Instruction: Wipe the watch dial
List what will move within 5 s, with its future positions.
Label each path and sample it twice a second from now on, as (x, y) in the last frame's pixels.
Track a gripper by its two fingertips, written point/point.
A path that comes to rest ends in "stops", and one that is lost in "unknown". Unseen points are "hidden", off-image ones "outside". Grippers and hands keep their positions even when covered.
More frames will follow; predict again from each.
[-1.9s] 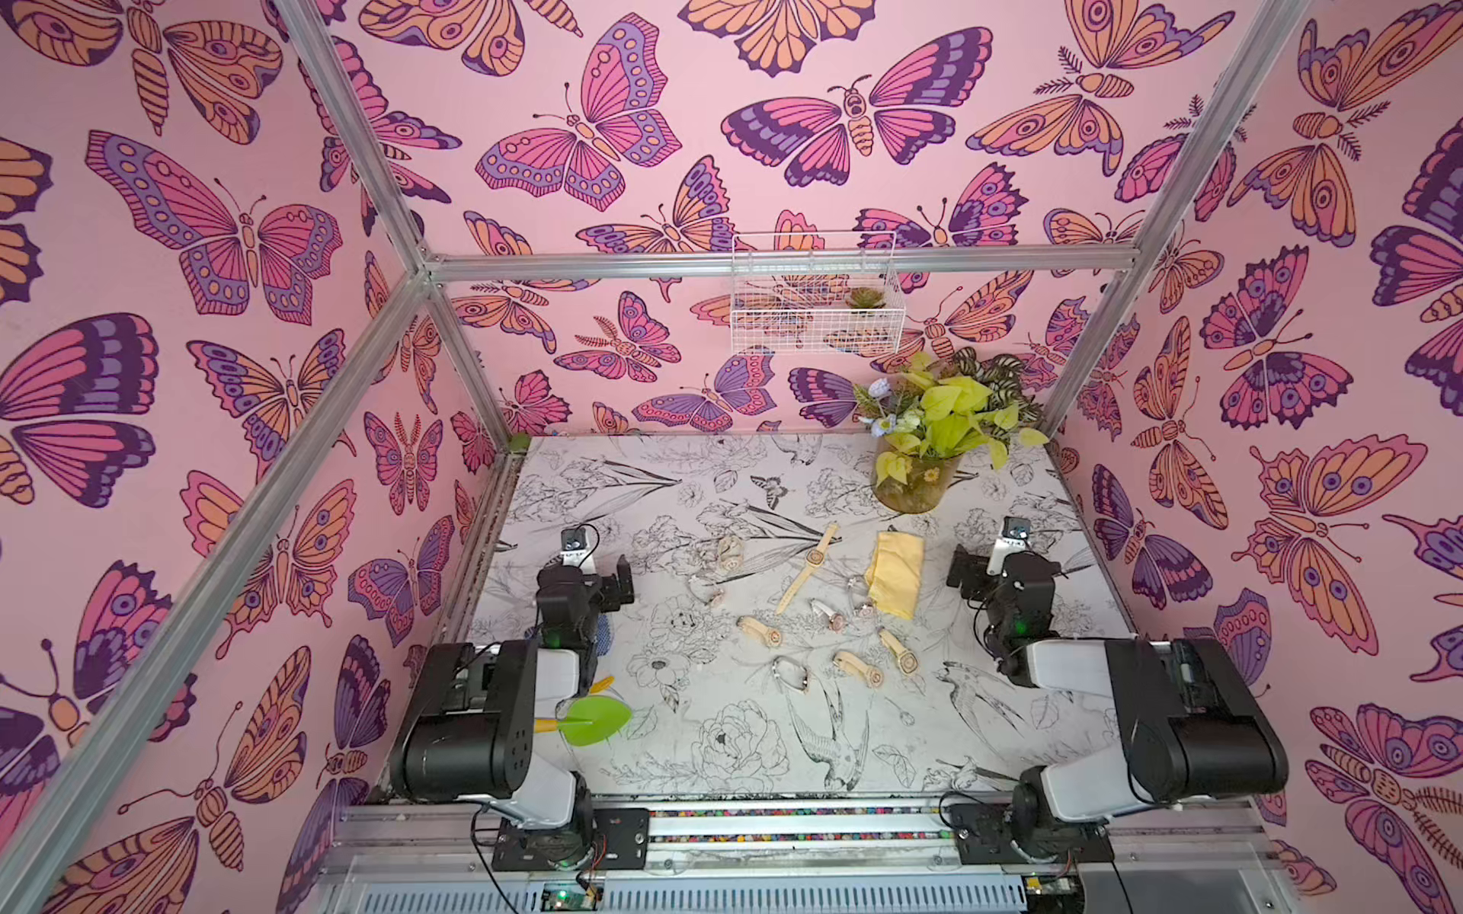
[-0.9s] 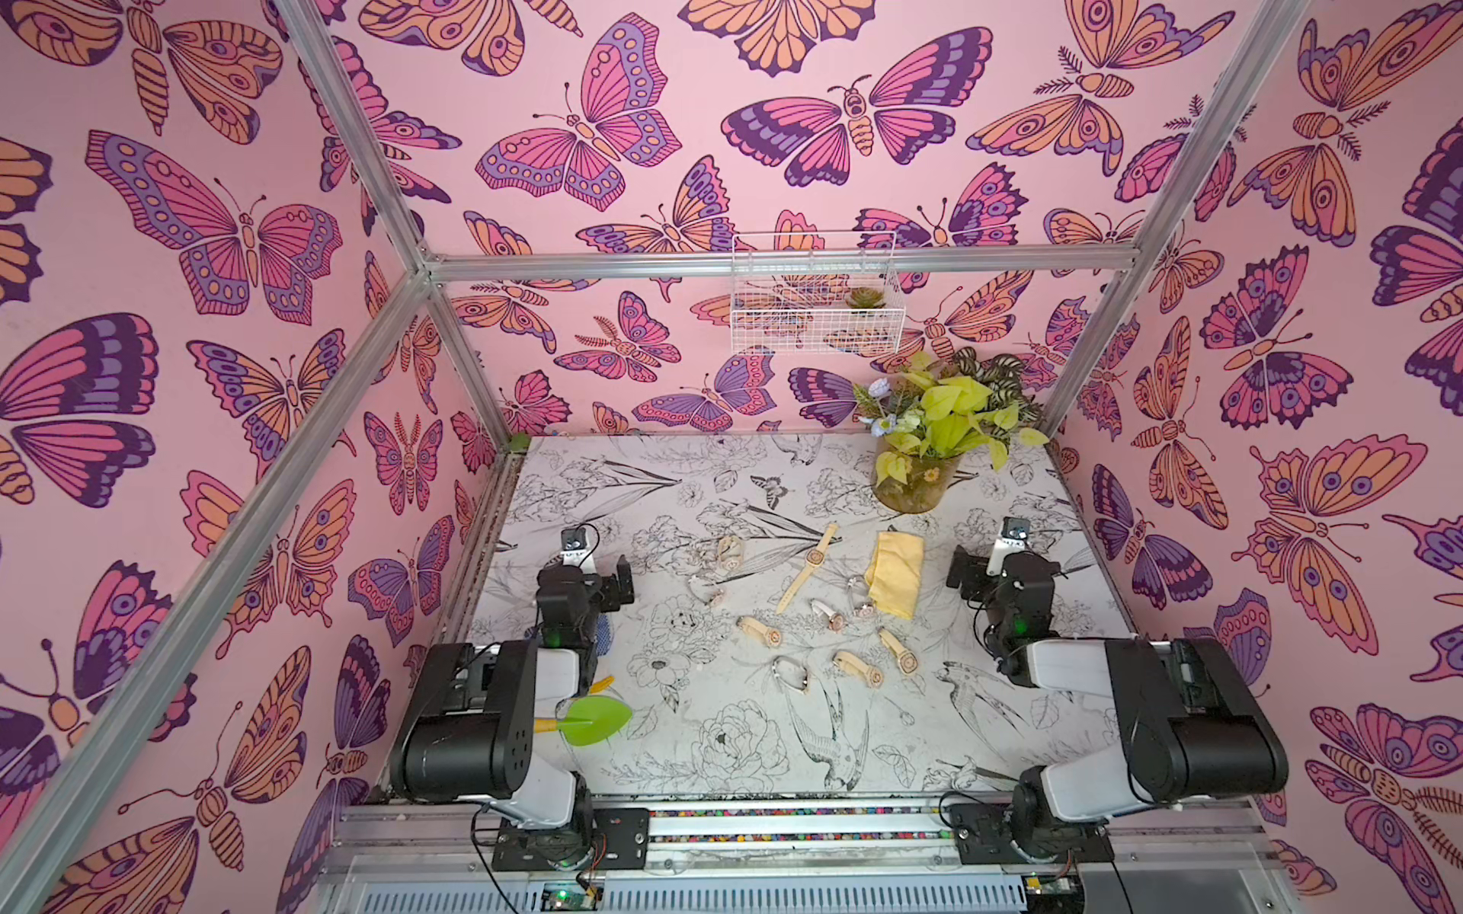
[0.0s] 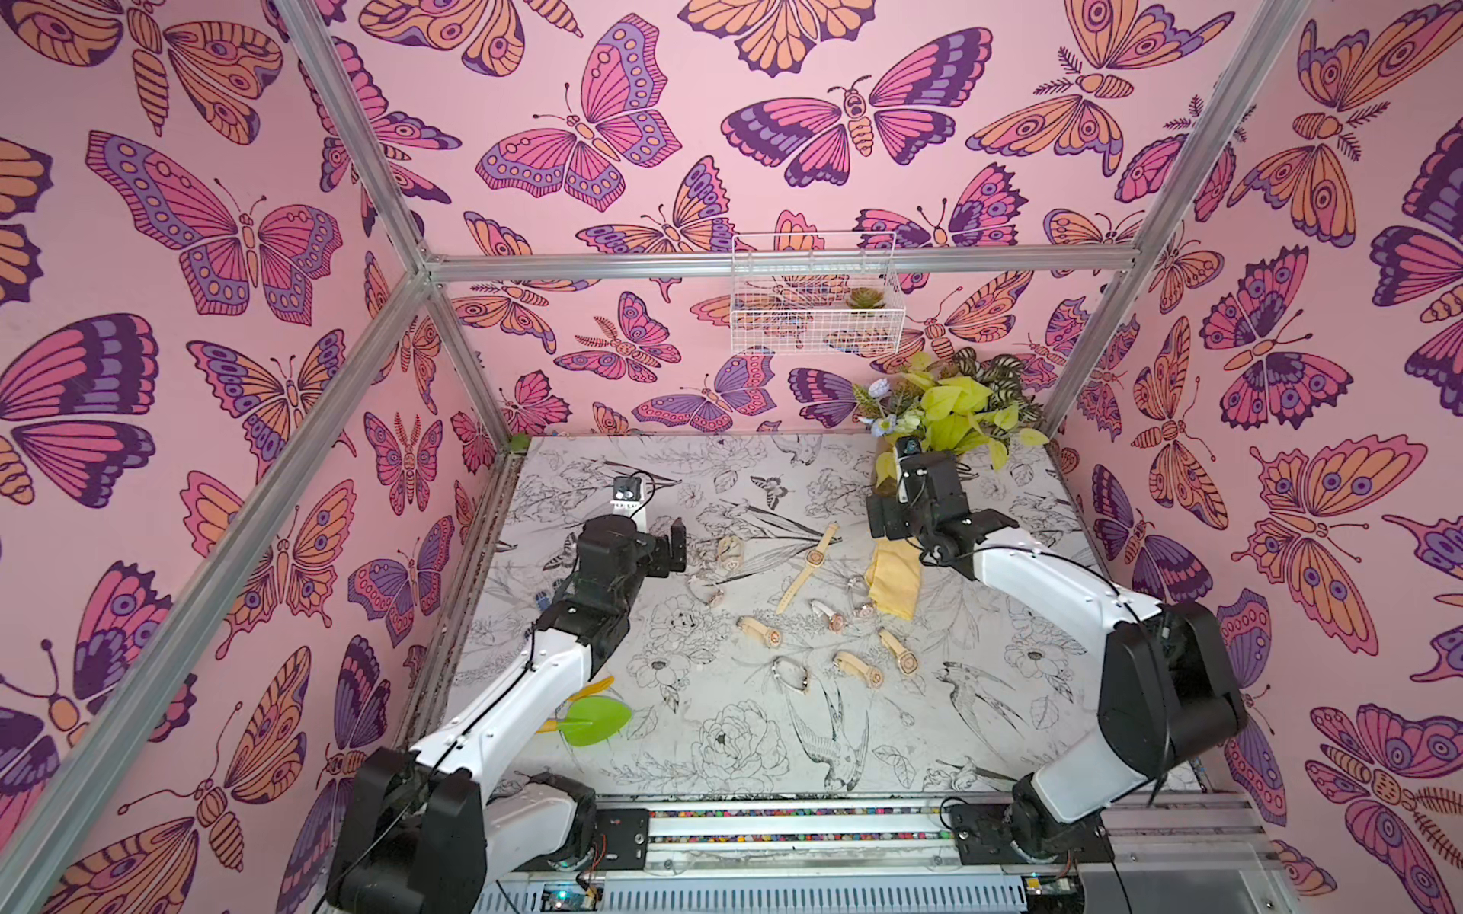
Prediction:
yellow cloth: (894, 574) (894, 574) (901, 578) (928, 601) (930, 601) (929, 601) (928, 601) (927, 592) (926, 576) (926, 603) (930, 603)
robot's left gripper: (619, 517)/(679, 521) (689, 563)/(746, 568) (722, 564)/(780, 574) (723, 567)/(781, 578) (720, 567)/(778, 579) (716, 582)/(773, 592) (710, 590)/(768, 599) (704, 589)/(764, 596) (710, 581)/(770, 588) (735, 576)/(792, 587) (728, 588)/(785, 597)
robot's right gripper: (874, 507)/(931, 496) (881, 549)/(883, 549) (896, 551)/(898, 551) (938, 587)/(940, 587) (923, 578)/(983, 586) (915, 605)/(975, 614) (903, 615)/(961, 622) (925, 616)/(928, 616) (927, 583)/(933, 584) (922, 612)/(942, 613) (908, 592)/(966, 594)

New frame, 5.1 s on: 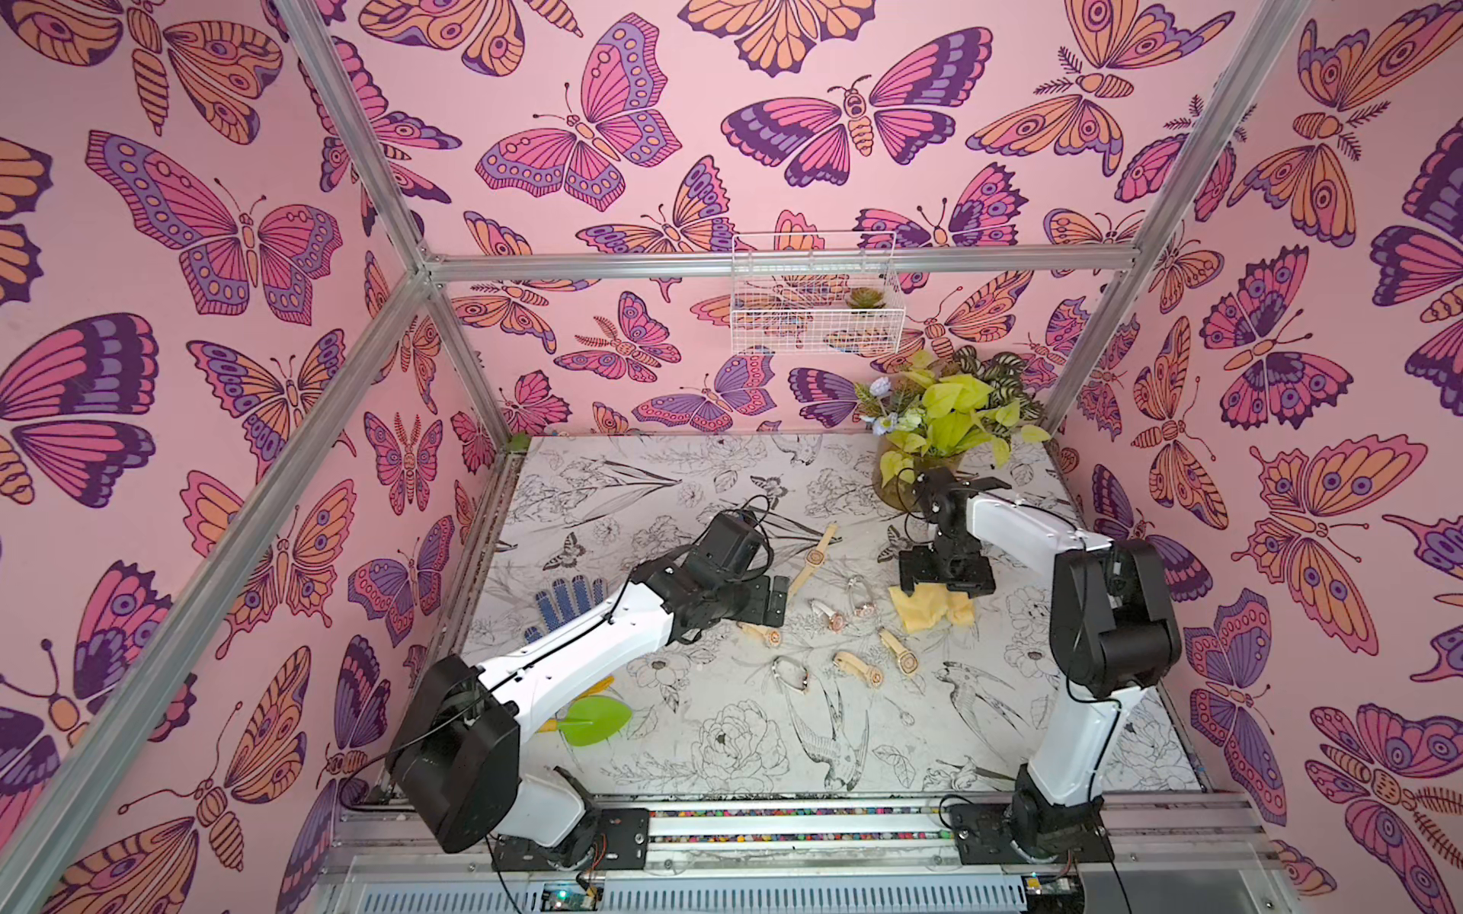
yellow cloth: (930, 603) (929, 605) (930, 604) (935, 598) (926, 606) (898, 612) (882, 608) (877, 605) (869, 604) (857, 607) (820, 616)
robot's left gripper: (727, 588)/(784, 598) (725, 593)/(782, 600) (721, 587)/(779, 593) (712, 572)/(770, 573) (697, 594)/(749, 579) (714, 626)/(750, 611) (745, 623)/(746, 622) (761, 617)/(762, 616) (761, 620)/(762, 620) (754, 626)/(755, 626) (755, 632)/(756, 632)
robot's right gripper: (909, 595)/(967, 597) (904, 603)/(947, 605) (925, 596)/(931, 596) (930, 597)/(937, 598) (920, 602)/(926, 603) (892, 607)/(899, 607) (878, 600)/(884, 601) (872, 594)/(878, 594) (869, 596)/(875, 596) (859, 596)/(866, 596) (812, 607)/(818, 608)

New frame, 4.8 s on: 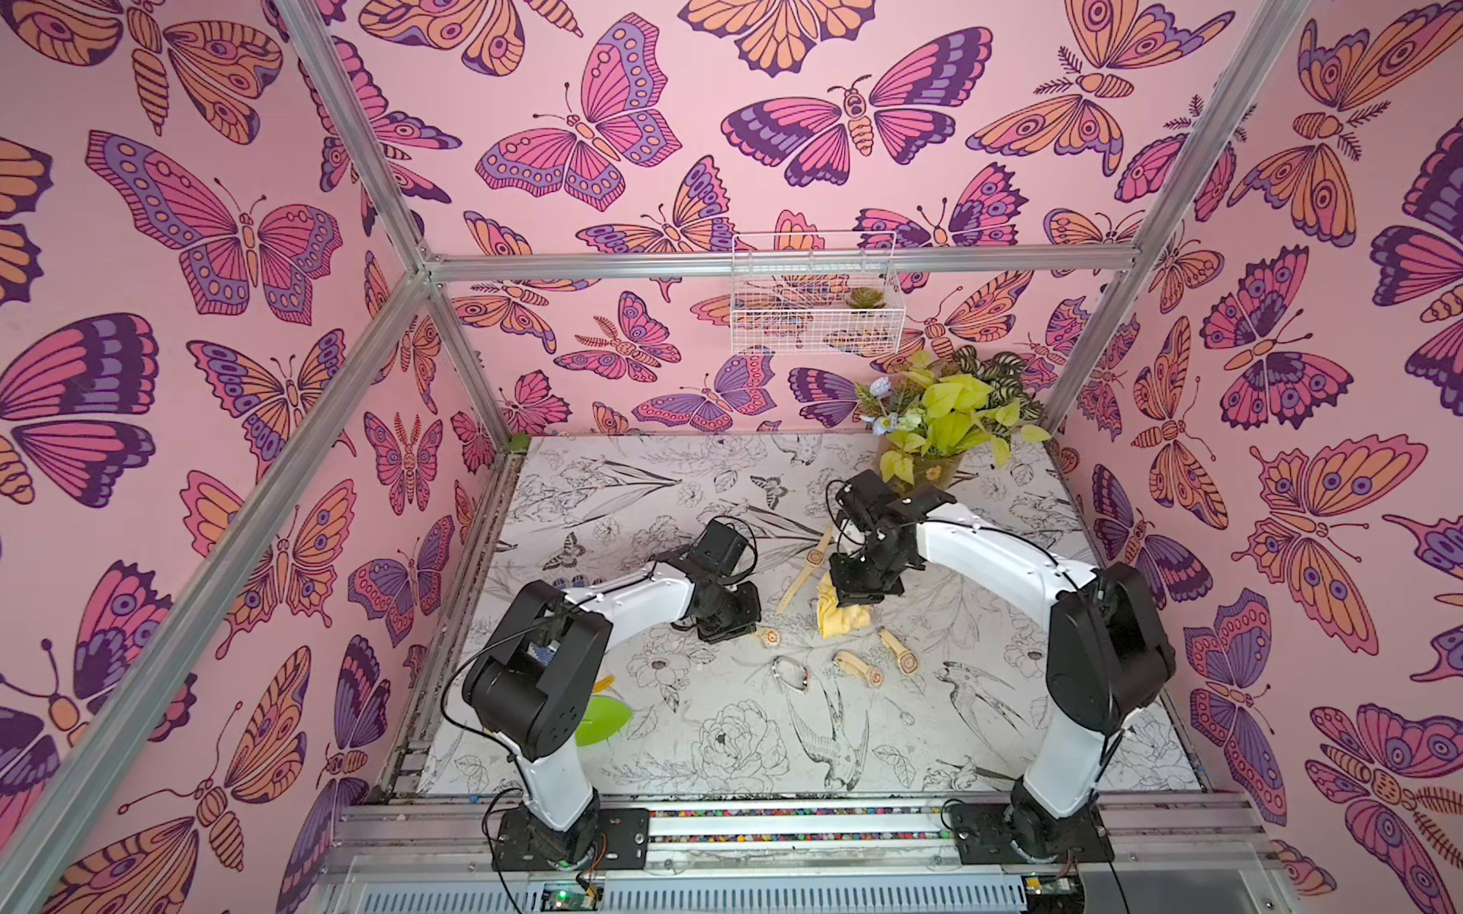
yellow cloth: (841, 610) (789, 626) (779, 636) (781, 641) (787, 627) (777, 613) (776, 627) (780, 638) (788, 636) (777, 640) (769, 648)
robot's right gripper: (836, 604)/(842, 604) (785, 622)/(790, 622) (763, 636)/(768, 636) (783, 637)/(788, 636) (792, 629)/(797, 629) (766, 618)/(771, 618) (762, 631)/(767, 631) (777, 634)/(782, 633) (792, 642)/(798, 642) (770, 631)/(775, 630) (763, 645)/(768, 645)

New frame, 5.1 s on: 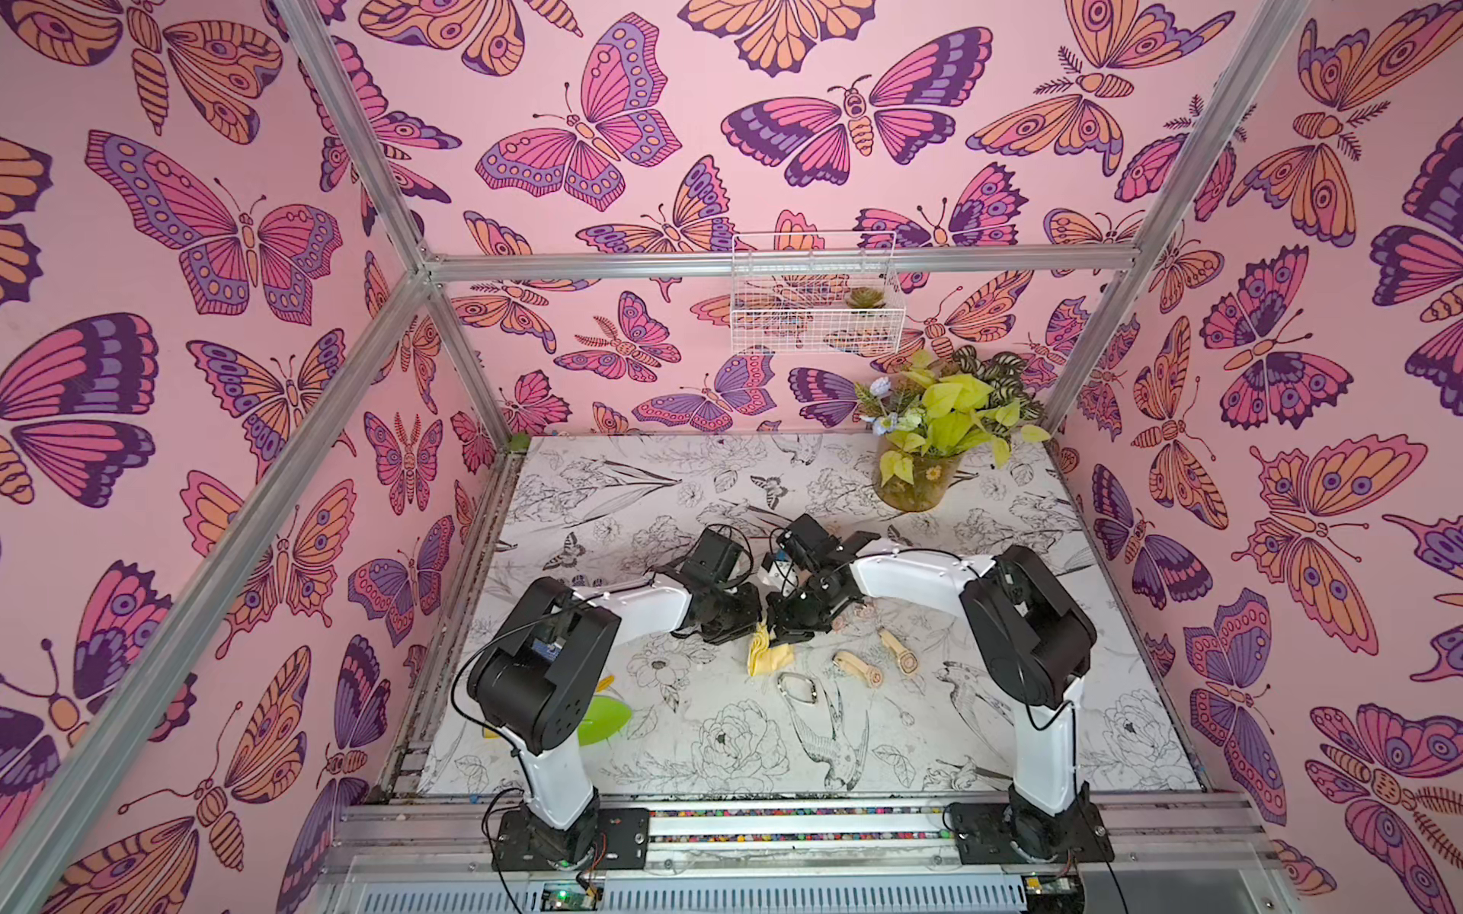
yellow cloth: (768, 649) (784, 654) (784, 628) (788, 606) (818, 608) (855, 619) (871, 633) (870, 631) (863, 623) (856, 614) (844, 618)
robot's left gripper: (760, 627)/(761, 627) (759, 629)/(760, 629) (756, 632)/(757, 631) (756, 622)/(757, 622) (755, 603)/(772, 598) (770, 606)/(810, 599) (816, 606)/(818, 605) stops
robot's right gripper: (763, 646)/(769, 646) (781, 652)/(786, 651) (780, 625)/(786, 624) (782, 600)/(788, 599) (816, 603)/(822, 602) (855, 613)/(861, 613) (870, 628)/(876, 629) (870, 629)/(876, 630) (869, 627)/(875, 627) (859, 609)/(865, 610) (834, 617)/(839, 618)

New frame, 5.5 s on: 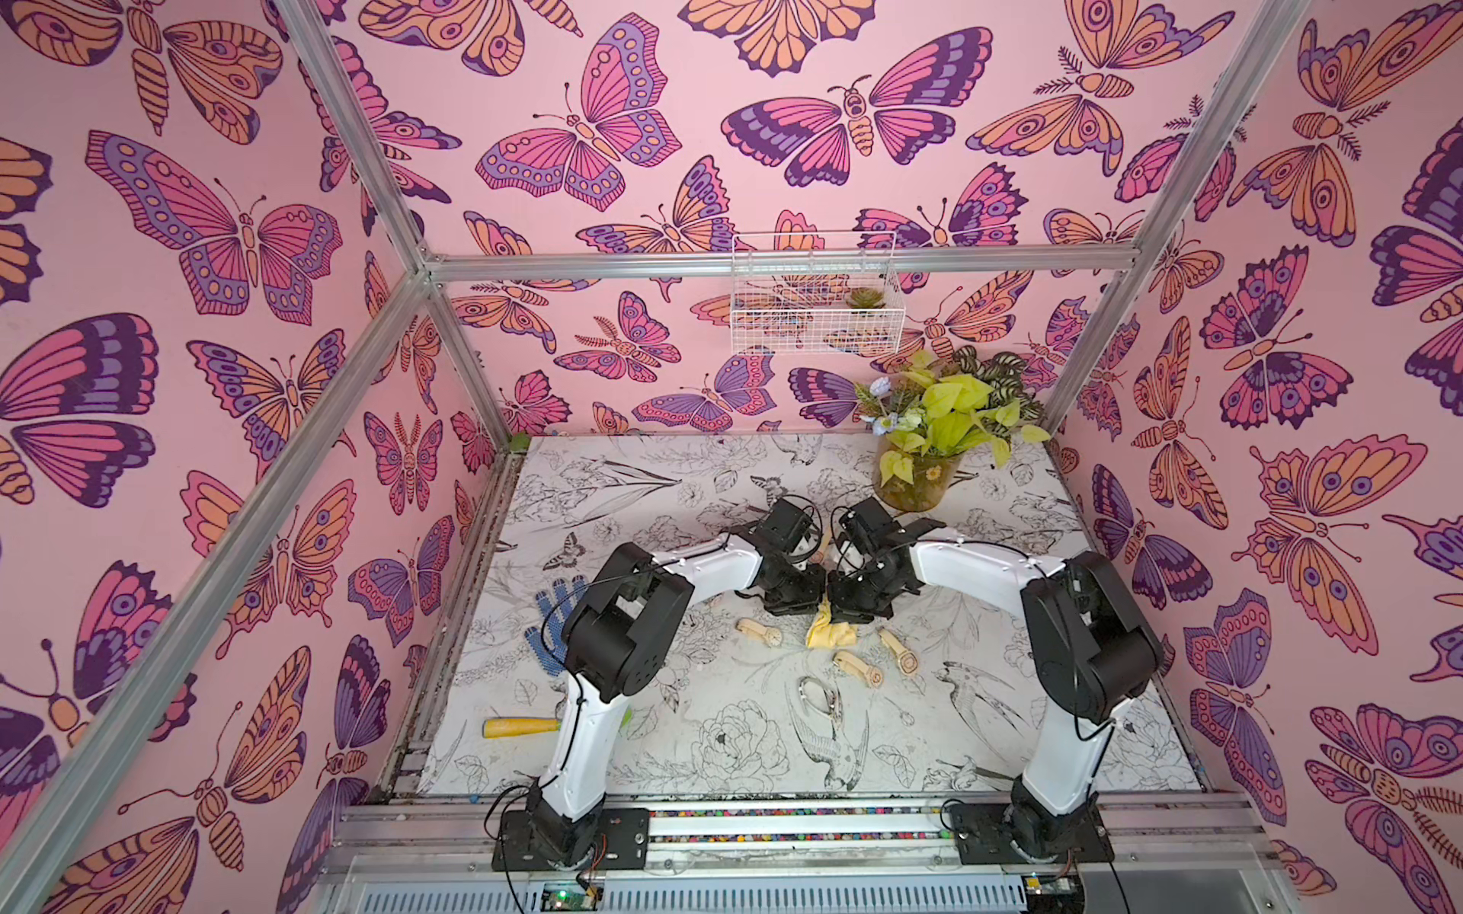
yellow cloth: (830, 626) (853, 628) (862, 626) (842, 608) (833, 605) (830, 611) (827, 617) (852, 623) (850, 591) stops
robot's left gripper: (824, 611)/(825, 611) (824, 611)/(825, 611) (824, 611)/(825, 611) (824, 611)/(825, 611) (823, 613)/(824, 612) (821, 613)/(822, 613) (819, 618)/(820, 618) (815, 627)/(816, 627) (809, 628)/(810, 628) (790, 592)/(804, 590) (721, 598)/(774, 581)
robot's right gripper: (827, 621)/(833, 622) (853, 627)/(859, 628) (862, 620)/(867, 621) (844, 583)/(849, 585) (820, 612)/(825, 613) (823, 617)/(828, 619) (831, 620)/(836, 621) (861, 632)/(866, 633) (851, 580)/(857, 581) stops

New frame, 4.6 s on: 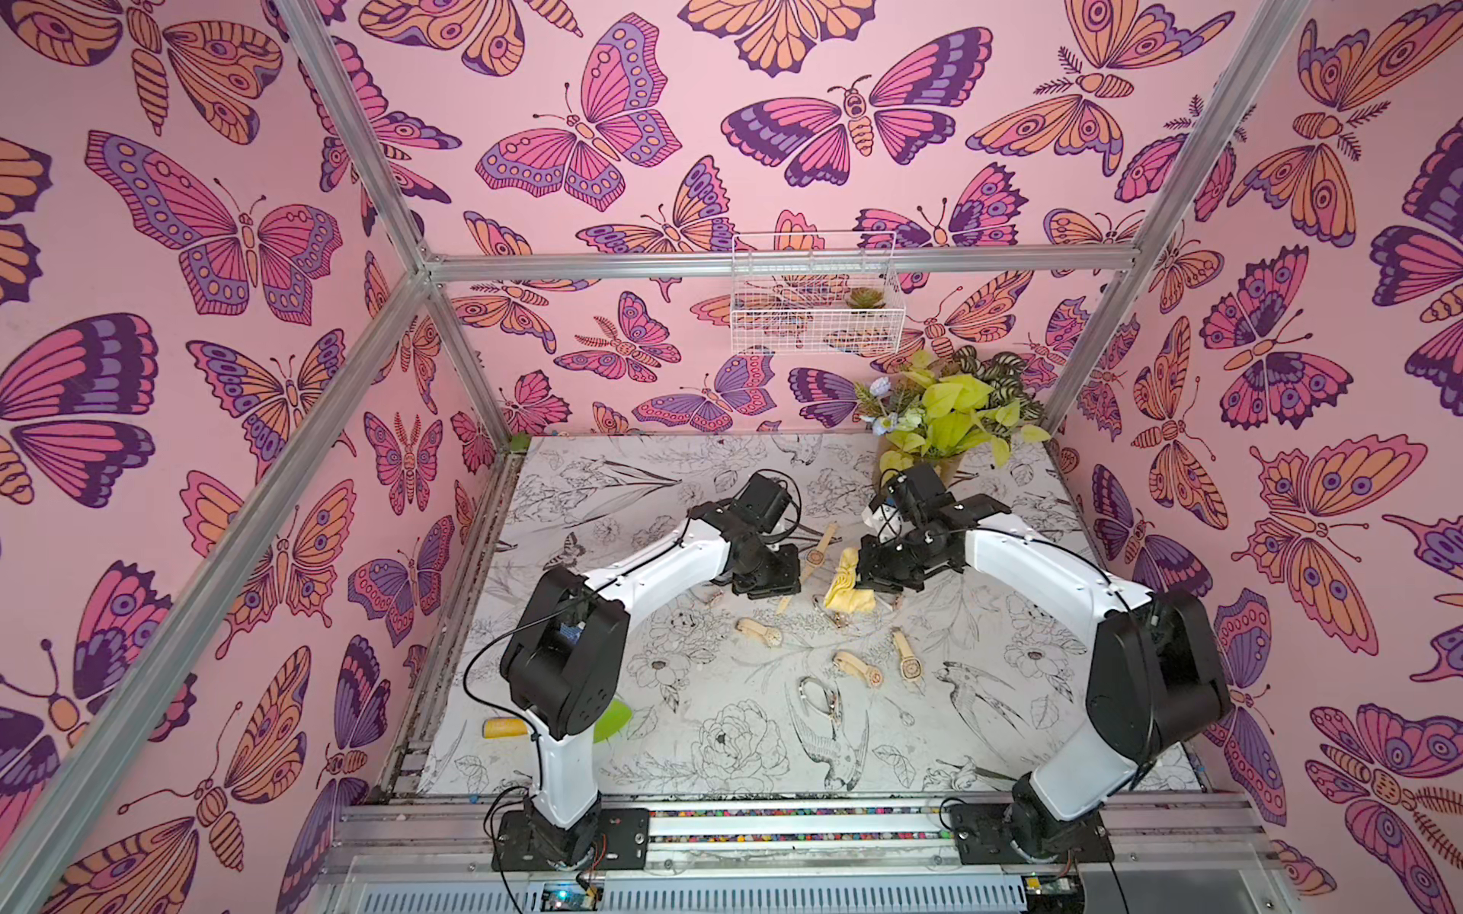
yellow cloth: (848, 587) (840, 592) (832, 588) (827, 583) (826, 584) (825, 585) (823, 585) (813, 584) (775, 577) (745, 570) (727, 564)
slim pink watch: (716, 599) (716, 599) (716, 599) (716, 599) (716, 599) (716, 598) (716, 597) (716, 593) (717, 567) (713, 561) (706, 571)
robot's left gripper: (782, 591)/(800, 588) (716, 596)/(769, 577) (690, 603)/(738, 571) (684, 614)/(721, 579) (689, 616)/(719, 586) (699, 609)/(719, 589) (708, 602)/(712, 599) (709, 605)/(710, 604) (711, 575)/(712, 574) stops
robot's right gripper: (849, 584)/(854, 585) (842, 588)/(847, 589) (830, 584)/(835, 586) (827, 581)/(832, 582) (826, 584)/(831, 585) (826, 585)/(831, 586) (825, 583)/(831, 585) (816, 582)/(821, 583) (774, 573)/(779, 575) (735, 566)/(740, 567) (717, 560)/(722, 562)

